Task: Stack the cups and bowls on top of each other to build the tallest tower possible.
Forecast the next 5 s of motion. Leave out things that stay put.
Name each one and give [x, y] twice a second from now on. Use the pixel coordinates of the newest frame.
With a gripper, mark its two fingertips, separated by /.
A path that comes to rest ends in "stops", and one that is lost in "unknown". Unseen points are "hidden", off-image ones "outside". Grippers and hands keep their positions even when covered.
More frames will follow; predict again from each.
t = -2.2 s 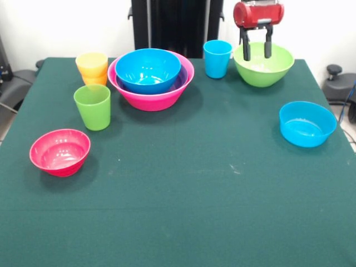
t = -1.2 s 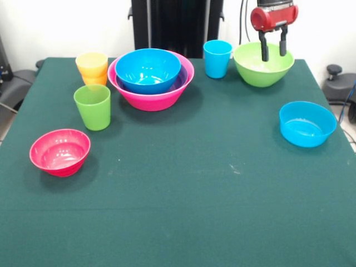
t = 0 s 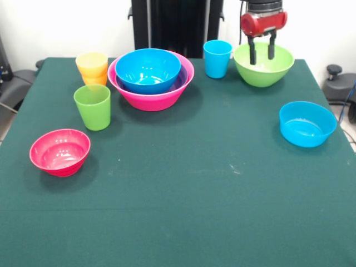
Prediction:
light green bowl: [264, 64] [264, 64] [264, 64] [264, 66] [263, 70] [260, 68] [257, 49] [261, 28] [247, 27] [213, 33] [212, 33]
gripper: [270, 58]/[257, 63] [255, 63]/[241, 67] [248, 73]/[235, 76] [243, 76]/[235, 78] [242, 76]/[239, 77] [238, 71]/[238, 71] [227, 41]/[227, 41] [235, 19]/[235, 19] [212, 30]/[212, 30] [180, 33]/[180, 33] [181, 34]/[181, 34]

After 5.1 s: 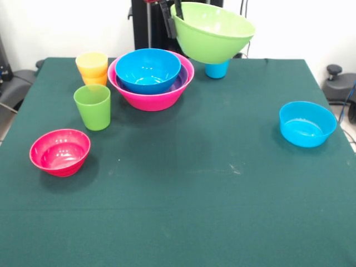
light green bowl: [212, 33] [211, 31] [186, 21] [159, 36] [129, 174] [89, 197] [107, 212] [116, 209] [110, 213] stops
gripper: [181, 34]/[181, 34] [181, 34]/[181, 34] [157, 22]/[157, 22] [128, 12]/[120, 14] [135, 7]/[111, 14] [143, 4]/[119, 11] outside/[127, 3] outside/[188, 2] [323, 1]/[298, 13] [335, 6]/[307, 20] [295, 28]/[264, 40]

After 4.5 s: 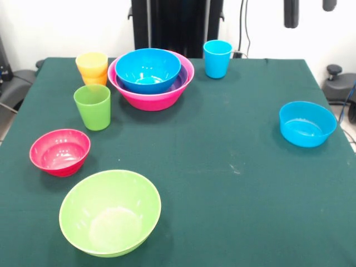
gripper: [332, 7]/[304, 21] [290, 30]/[259, 43] [253, 33]/[216, 38] [280, 57]/[242, 61] outside/[315, 141] [339, 208]/[297, 212] [295, 219]/[256, 222] [238, 216]/[201, 220] [208, 205]/[173, 209] [217, 207]/[183, 211] [211, 204]/[179, 208]

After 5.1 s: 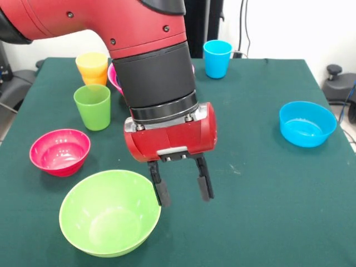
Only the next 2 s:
gripper: [206, 201]/[175, 205] [212, 185]/[181, 188] [239, 182]/[208, 186] [227, 183]/[196, 186] [186, 184]/[155, 186]

